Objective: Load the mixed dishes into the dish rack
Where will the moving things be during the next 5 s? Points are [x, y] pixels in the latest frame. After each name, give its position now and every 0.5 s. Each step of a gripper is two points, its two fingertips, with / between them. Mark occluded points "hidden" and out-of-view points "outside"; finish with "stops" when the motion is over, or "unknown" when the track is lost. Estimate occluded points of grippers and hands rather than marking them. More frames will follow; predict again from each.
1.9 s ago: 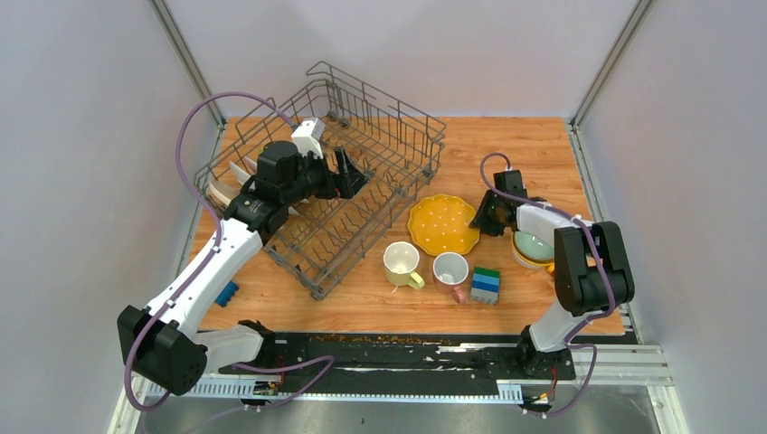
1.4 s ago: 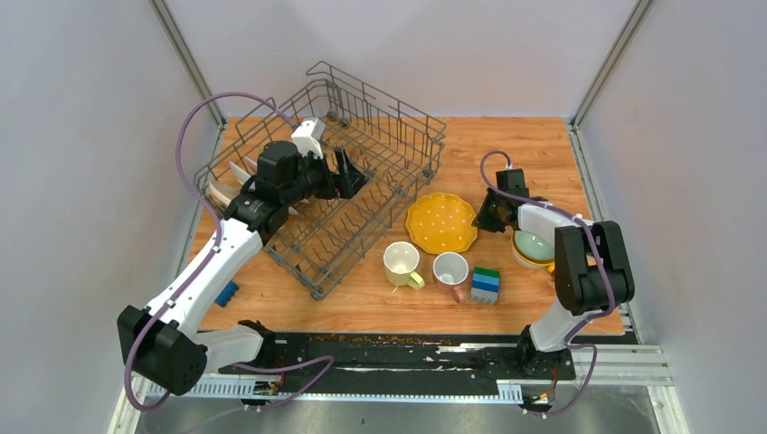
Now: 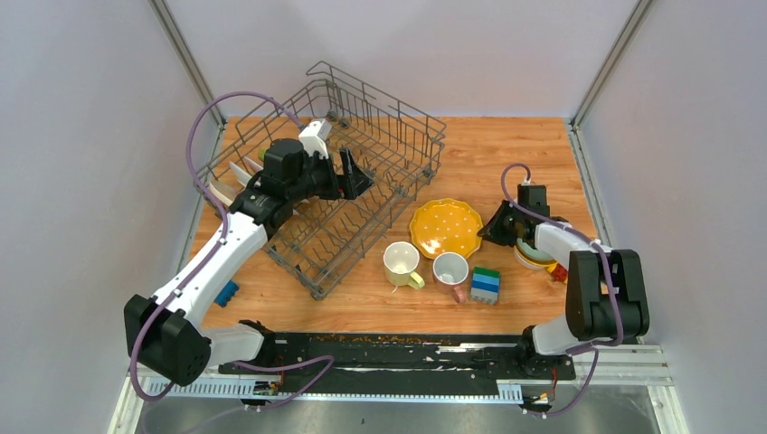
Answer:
yellow polka-dot plate: [446, 229] [444, 230] [443, 231] [437, 228] [453, 215] [464, 209] stops
robot's left gripper: [345, 180]/[372, 181] [351, 178]/[376, 180] [354, 180]/[378, 181] [354, 180]/[378, 181] [371, 183]/[396, 190] [414, 193]/[441, 202] [425, 208]/[455, 212] [431, 206]/[461, 207] [421, 208]/[450, 218] [422, 193]/[449, 206] [417, 205]/[445, 214]
robot's right gripper: [480, 233]/[481, 234] [477, 233]/[478, 234] [470, 233]/[478, 239] [469, 233]/[471, 234] [480, 220]/[481, 221] [498, 213]/[499, 214] stops

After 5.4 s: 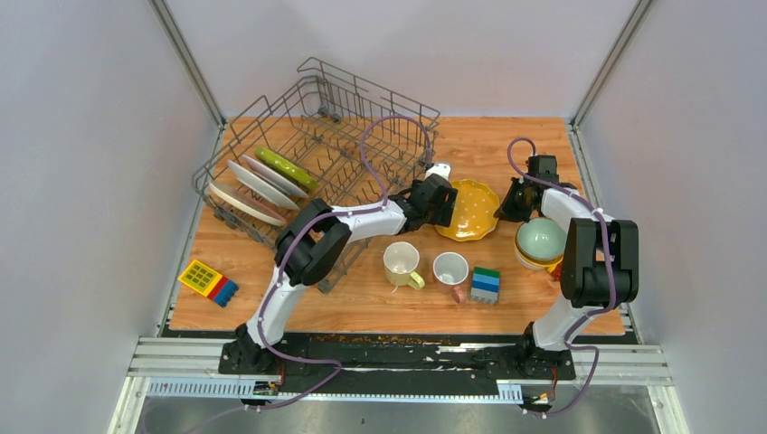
yellow polka-dot plate: [465, 210] [465, 210] [465, 210] [465, 209] [465, 208] [469, 198] [471, 197] [463, 206] [456, 225] [452, 245] [451, 247]
robot's left gripper: [425, 209]/[448, 215] [432, 210]/[438, 212] [431, 209]/[440, 212] [434, 207]/[434, 207] [434, 204]/[434, 204] [439, 189]/[439, 189] [440, 186]/[440, 186] [432, 194]/[432, 194] [421, 218]/[421, 218] [418, 234]/[418, 234] [416, 238]/[416, 238]
robot's right gripper: [496, 215]/[498, 216] [495, 218]/[497, 219] [491, 220]/[495, 223] [492, 219]/[493, 220] [491, 221]/[492, 222] [497, 210]/[498, 211] [498, 215]/[499, 216] [490, 226]/[491, 226] [478, 251]/[480, 252] [479, 267]/[480, 268] [477, 266]/[480, 268]

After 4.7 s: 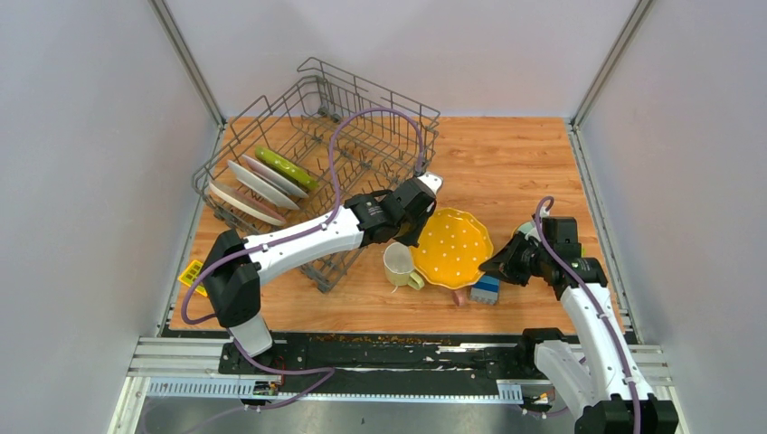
robot's right gripper: [479, 268]/[480, 269] [475, 264]/[478, 267] [471, 261]/[476, 265] [468, 258]/[472, 262] [470, 255]/[474, 259] [469, 251]/[472, 254] [470, 256]/[473, 259] [470, 263]/[475, 268] [466, 258]/[473, 266] [470, 248]/[472, 252] [470, 245]/[473, 249]

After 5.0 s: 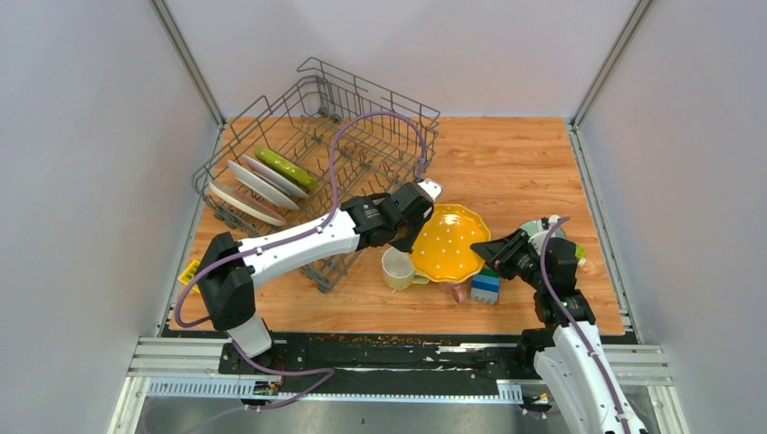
yellow polka-dot plate: [449, 243] [454, 234] [454, 224] [440, 229] [439, 227] [439, 222] [436, 212] [414, 197] [370, 165] [329, 140] [306, 136]
robot's left gripper: [410, 241]/[413, 243] [409, 234]/[433, 252] [409, 221]/[436, 234] [412, 211]/[428, 215] [413, 209]/[428, 213] [417, 210]/[423, 211] [412, 200]/[418, 200] [395, 192]/[402, 191] [342, 159]/[351, 157] [298, 137]/[306, 132] [286, 133]/[292, 126]
robot's right gripper: [470, 246]/[473, 249] [473, 237]/[475, 240] [474, 231]/[476, 234] [467, 231]/[467, 233] [466, 228]/[467, 230] [465, 221]/[466, 223] [461, 208]/[462, 211] [457, 200]/[460, 206] stops

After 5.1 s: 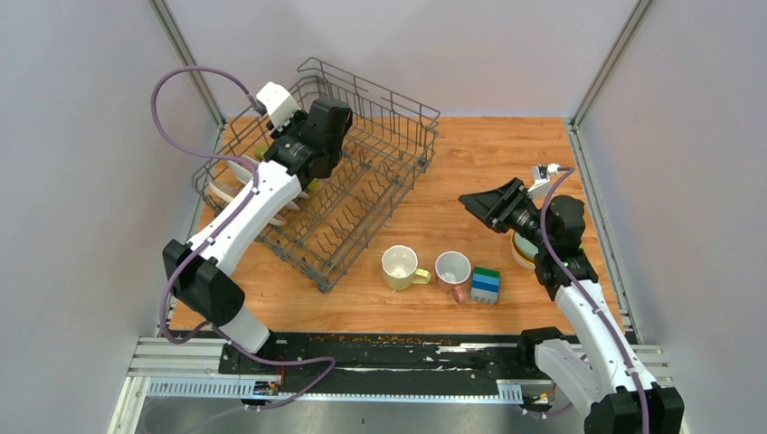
robot's right gripper: [461, 197]/[466, 204] [456, 191]/[468, 201] [453, 190]/[468, 198] stops

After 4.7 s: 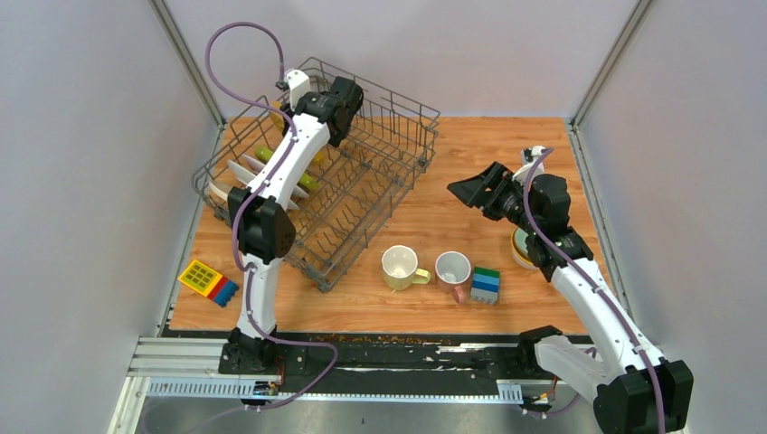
yellow polka-dot plate: [297, 135] [297, 135] [291, 138] [290, 139] [290, 140] [294, 145] [296, 150] stops
robot's left gripper: [282, 134]/[288, 130] [282, 135]/[287, 131] [274, 135]/[280, 131] [270, 130]/[276, 126] [279, 140]/[284, 136] [283, 146]/[288, 142] [285, 156]/[299, 146] [279, 152]/[300, 138] [271, 142]/[301, 127] [277, 133]/[314, 125] [303, 156]/[336, 158]
robot's right gripper: [449, 186]/[467, 195] [449, 186]/[467, 195] [449, 183]/[466, 193] [449, 183]/[466, 192] [448, 183]/[465, 192] [448, 182]/[465, 192] [447, 183]/[465, 192] [447, 183]/[464, 192] [444, 181]/[461, 192] [445, 188]/[463, 200] [459, 191]/[481, 205]

